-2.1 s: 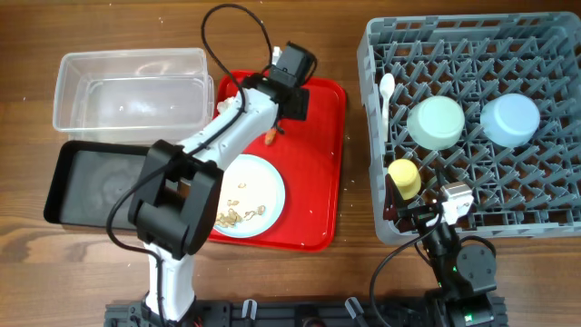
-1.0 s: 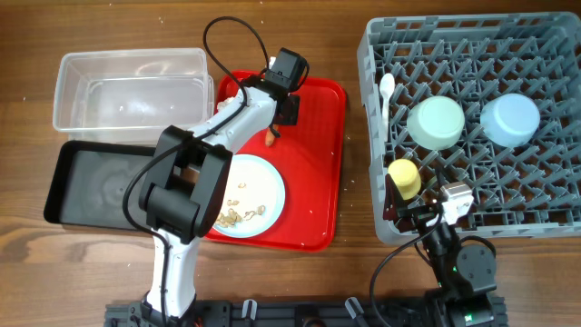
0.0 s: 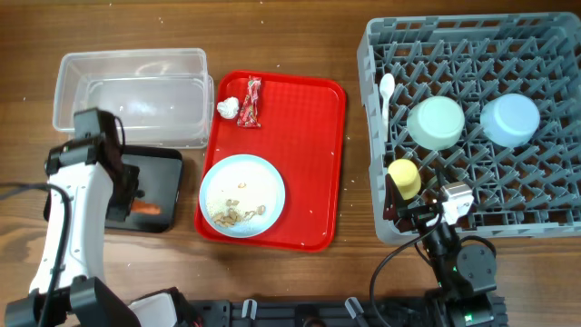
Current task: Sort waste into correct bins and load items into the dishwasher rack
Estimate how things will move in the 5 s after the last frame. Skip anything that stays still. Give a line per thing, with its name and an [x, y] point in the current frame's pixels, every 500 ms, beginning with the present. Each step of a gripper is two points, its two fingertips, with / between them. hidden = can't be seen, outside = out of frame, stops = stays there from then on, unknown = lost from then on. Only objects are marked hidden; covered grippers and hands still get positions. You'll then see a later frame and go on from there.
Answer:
orange carrot: [132, 206] [133, 220] [133, 220] [133, 220] [133, 220] [133, 220] [133, 220] [133, 220] [133, 220] [133, 220] hidden
red candy wrapper: [251, 102] [251, 102] hidden hidden hidden hidden [170, 101] [170, 106] stops
robot's left gripper: [120, 209]/[123, 201] [114, 182]/[120, 163] [247, 108]/[279, 111] [250, 105]/[274, 108] [257, 113]/[257, 113] [175, 71]/[175, 71] [163, 99]/[164, 95] [174, 72]/[189, 44] [233, 101]/[259, 106] [225, 113]/[237, 114] [240, 109]/[240, 109]

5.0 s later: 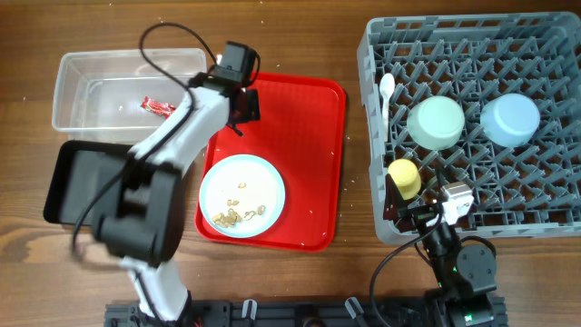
robot's left gripper: [240, 109]/[240, 109] [163, 84]/[164, 84] [160, 118]/[177, 101] [154, 90]/[155, 90] [155, 105]/[163, 97] [156, 107]/[166, 97] [244, 130]/[254, 129] [247, 181]/[288, 173] [273, 179]/[273, 179] [269, 191]/[280, 191] [268, 195]/[273, 195]

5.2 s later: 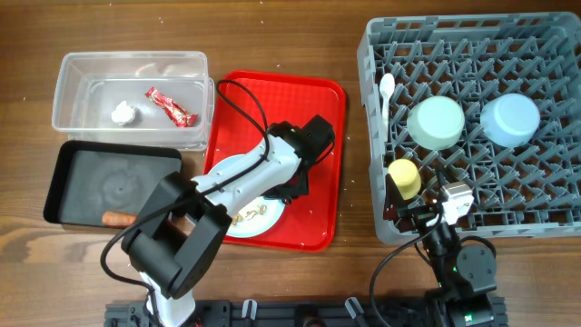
light blue plate: [243, 196] [257, 196] [260, 196] [253, 194] [243, 177] [218, 168] [177, 177] [153, 172] [137, 161] [133, 166] [161, 125]
robot's left gripper: [272, 193]/[280, 193] [282, 199]/[298, 200] [290, 199]/[304, 201] [290, 201]/[293, 201] [282, 169]/[282, 169] [266, 167]/[266, 167] [217, 158]/[217, 158] [176, 144]/[176, 144] [135, 135]/[135, 135] [123, 147]/[123, 147] [134, 125]/[134, 125]

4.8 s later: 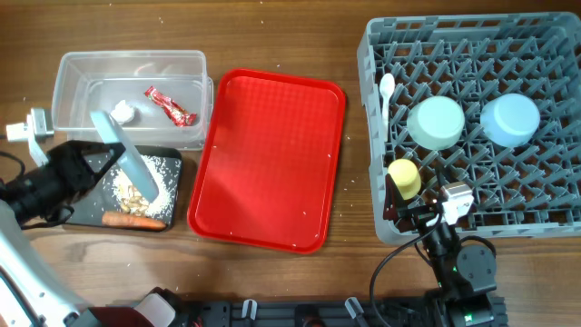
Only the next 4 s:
light blue plate: [124, 156] [215, 77] [353, 92] [404, 105] [403, 112] stops
robot's left gripper: [123, 146]/[123, 146] [216, 80]/[216, 80] [405, 73]/[405, 73] [394, 74]/[394, 73] [341, 101]/[375, 86] [237, 159]/[287, 161] [222, 152]/[274, 157] [121, 142]/[178, 136] [155, 172]/[201, 172]

